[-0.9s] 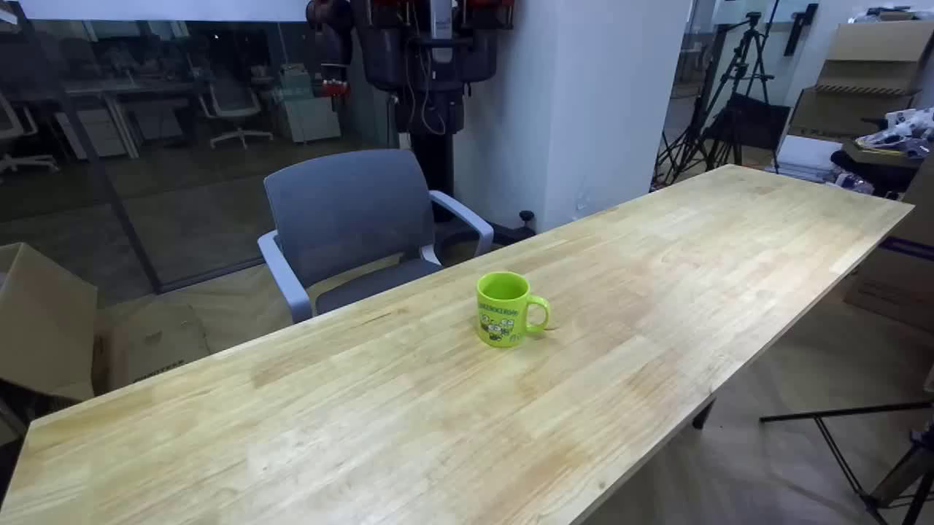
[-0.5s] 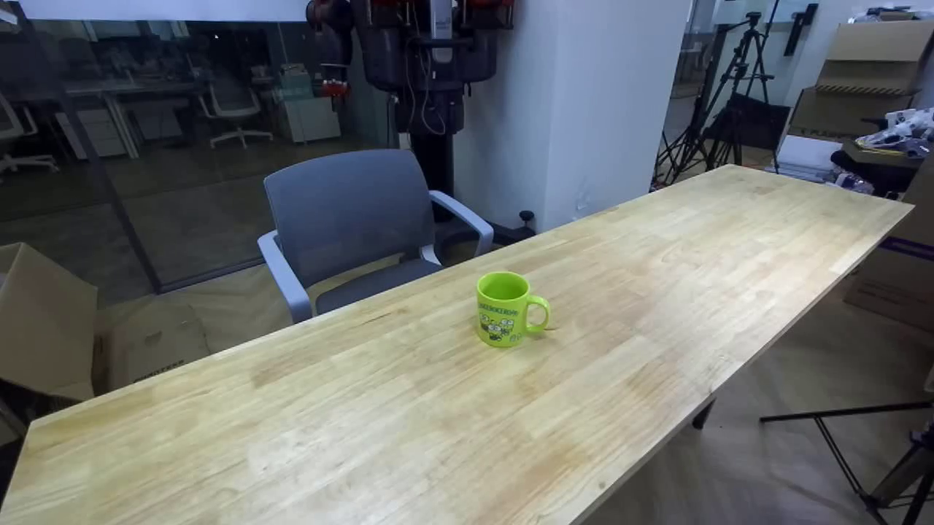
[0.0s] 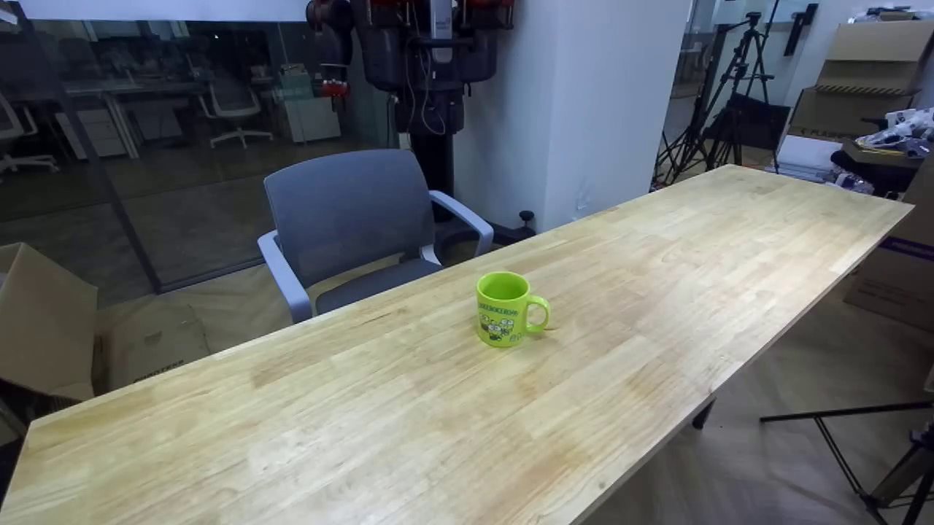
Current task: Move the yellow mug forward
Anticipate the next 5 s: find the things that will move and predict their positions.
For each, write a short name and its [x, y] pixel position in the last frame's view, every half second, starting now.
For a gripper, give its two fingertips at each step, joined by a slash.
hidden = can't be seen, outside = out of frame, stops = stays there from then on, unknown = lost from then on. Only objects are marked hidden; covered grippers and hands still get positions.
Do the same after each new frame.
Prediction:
gripper: outside outside [666, 82]/[655, 100] [612, 146]/[609, 168] [583, 176]/[573, 204] [551, 231]/[544, 267] [537, 237]/[530, 272] [514, 252]/[510, 286] [502, 258]/[497, 291] [517, 253]/[512, 284] [521, 257]/[516, 288]

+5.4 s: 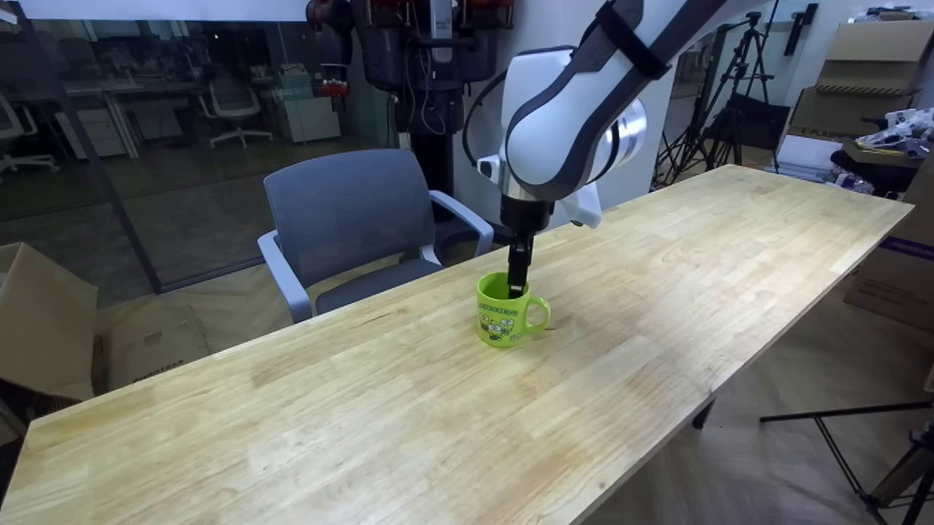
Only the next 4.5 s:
yellow-green mug: [506, 309] [508, 310] [510, 312] [512, 315] [514, 318] [541, 337] [583, 355] [617, 367] [628, 370] [628, 370]
gripper: [520, 266]/[516, 297] [515, 280]/[512, 298] [508, 290]/[508, 293] [507, 292]/[507, 295] [508, 294]/[508, 297] [526, 307]/[527, 310] [578, 328]/[578, 332] [618, 336]/[618, 341] [637, 343]/[636, 364] [645, 301]/[643, 340]

